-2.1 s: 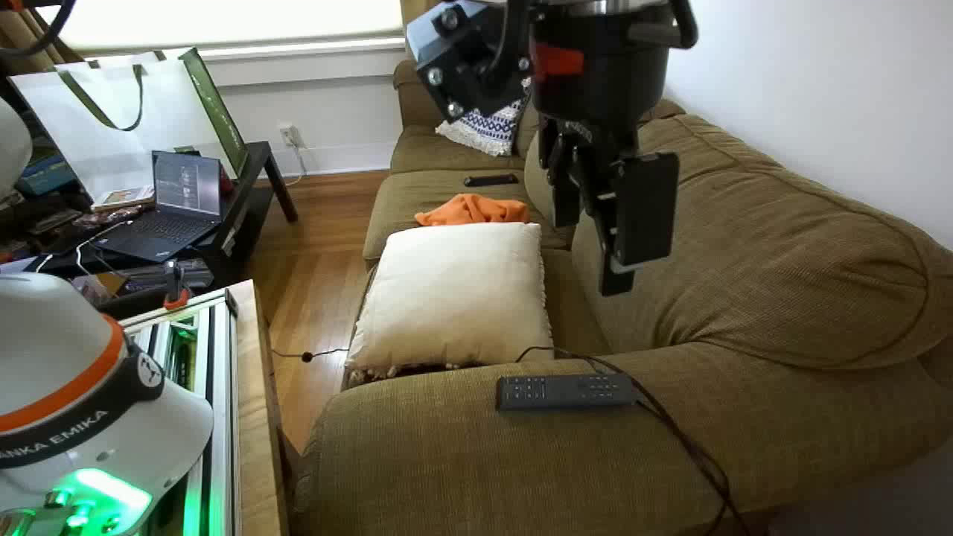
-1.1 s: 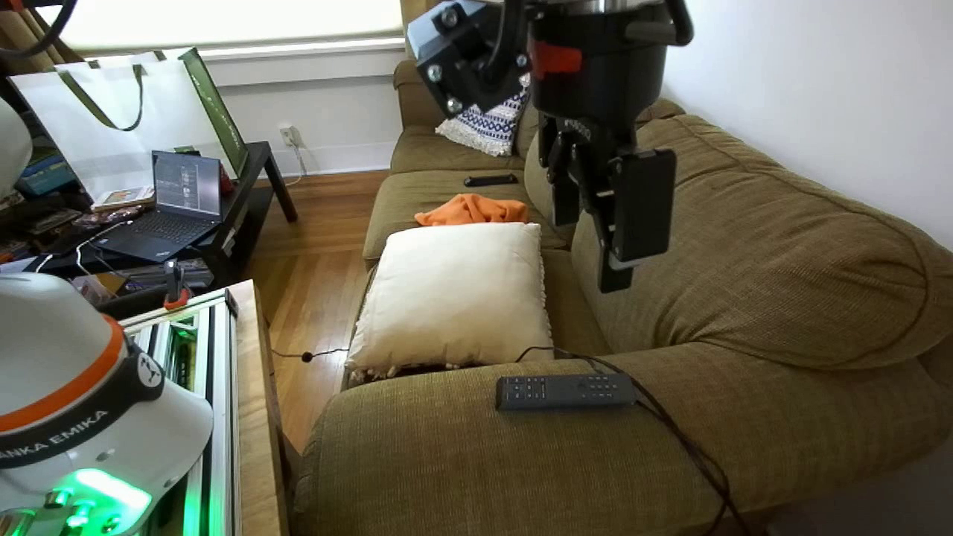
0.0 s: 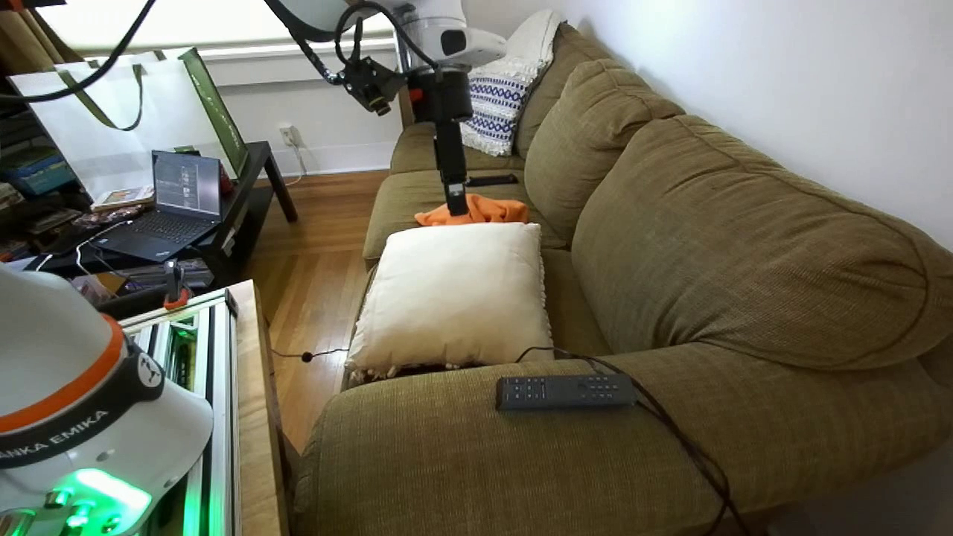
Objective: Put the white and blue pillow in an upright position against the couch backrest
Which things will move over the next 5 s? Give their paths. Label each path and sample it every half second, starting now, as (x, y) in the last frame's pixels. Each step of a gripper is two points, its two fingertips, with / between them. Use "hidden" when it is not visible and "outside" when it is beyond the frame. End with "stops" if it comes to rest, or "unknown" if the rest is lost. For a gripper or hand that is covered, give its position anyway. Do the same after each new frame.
gripper: (462, 214)/(457, 209) (447, 227)/(441, 223) (448, 225)/(440, 220) (416, 243)/(395, 234) (402, 259)/(378, 248) (399, 259)/(374, 249) (365, 265)/(336, 259) (365, 276)/(336, 275) (376, 291)/(348, 292) (378, 294)/(350, 297) (382, 297)/(355, 303)

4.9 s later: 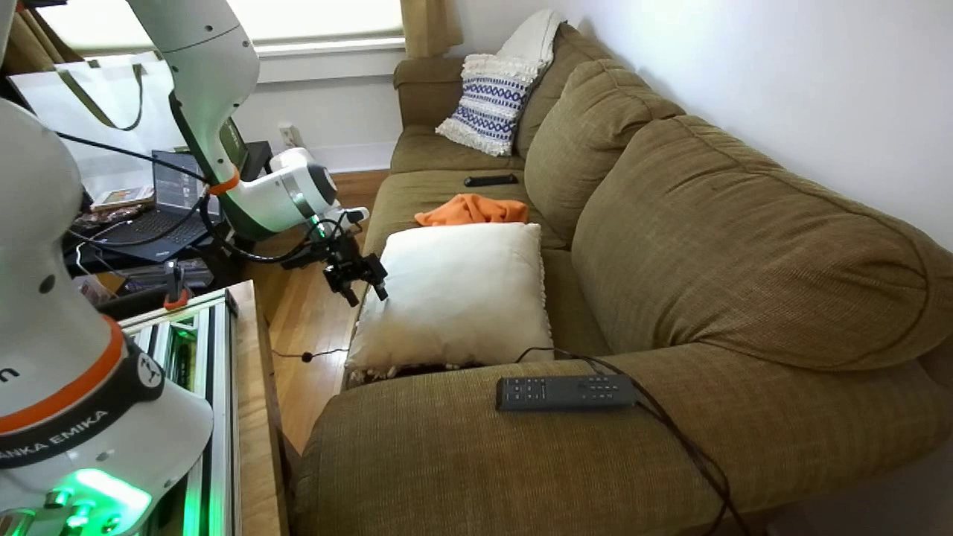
white and blue pillow: (454, 295) (454, 295) (455, 295) (456, 295) (460, 292) (472, 281) (484, 269) (495, 260) (506, 256) (518, 251) (536, 247)
gripper: (383, 295)/(356, 301) (380, 303)/(355, 312) (383, 311)/(360, 321) (390, 304)/(373, 314) (395, 299)/(389, 304) (407, 268)/(404, 271) (430, 230)/(426, 234) (457, 212)/(454, 217) (480, 197)/(478, 202) (480, 197)/(478, 202) (518, 187)/(517, 192)

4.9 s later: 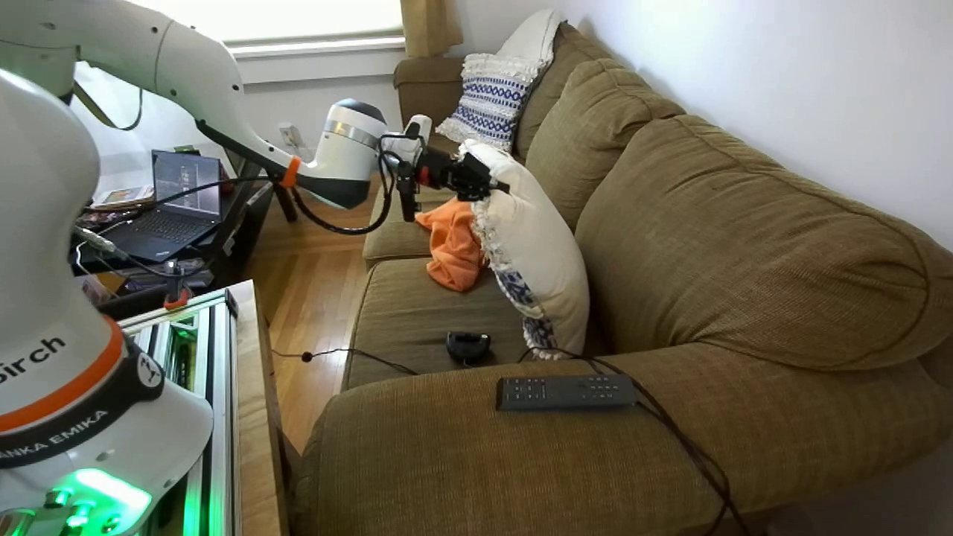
white and blue pillow: (530, 249) (552, 244) (560, 243) (565, 244) (572, 244) (585, 243) (593, 243) stops
gripper: (506, 190)/(504, 195) (538, 165)/(540, 181) (538, 145)/(558, 166) (558, 167)/(577, 184) (575, 177)/(587, 187) (619, 202)/(624, 200) (633, 214)/(639, 198) (631, 214)/(639, 190) (631, 212)/(639, 188) (644, 206)/(646, 184) (646, 212)/(644, 191)

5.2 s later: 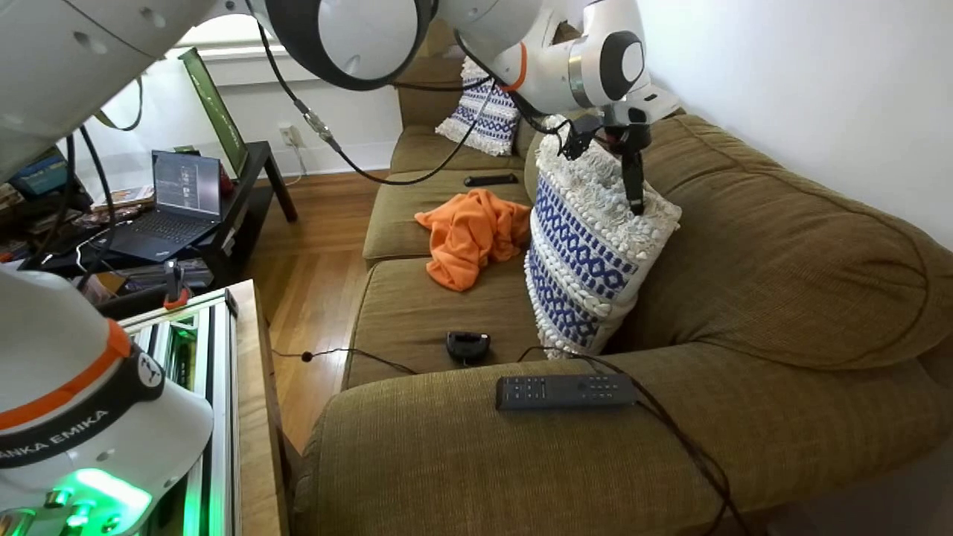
white and blue pillow: (594, 243) (582, 240) (584, 241) (592, 242) (589, 237) (583, 229) (577, 221) (570, 198) (549, 181) (549, 201) (563, 244)
gripper: (640, 213)/(638, 192) (612, 204)/(614, 185) (610, 206)/(619, 185) (629, 206)/(642, 192) (626, 200)/(631, 196) (611, 165)/(615, 163) (594, 135)/(600, 133) (575, 99)/(580, 97) (552, 75)/(557, 74) (556, 99)/(561, 98) (579, 168)/(584, 168)

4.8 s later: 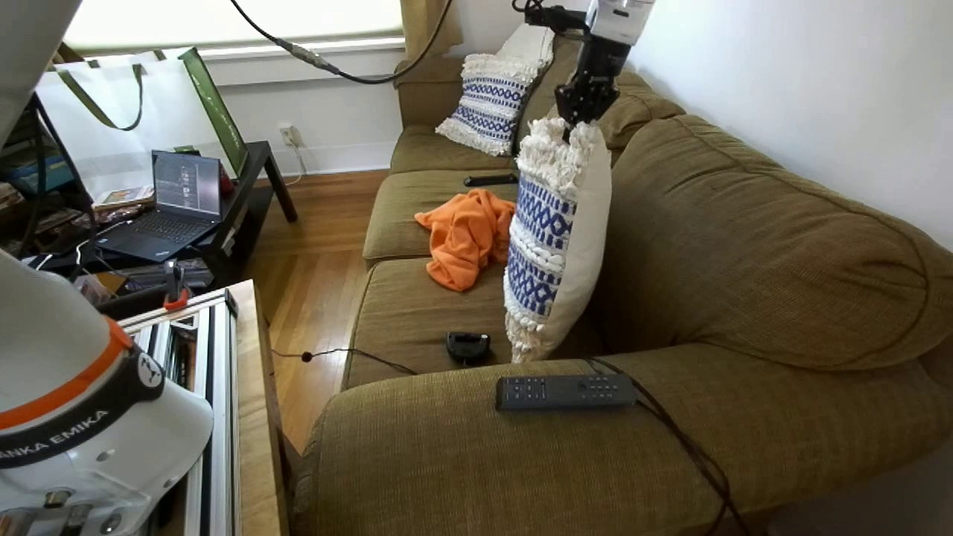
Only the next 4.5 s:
white and blue pillow: (557, 237) (573, 253) (588, 253) stops
gripper: (569, 142)/(574, 141) (608, 185)/(615, 185) (644, 188)/(664, 181) (651, 151)/(684, 124) (640, 126)/(667, 107) (618, 154)/(631, 141) (587, 173)/(588, 160) (558, 151)/(559, 135) (540, 134)/(543, 117) (533, 135)/(537, 120)

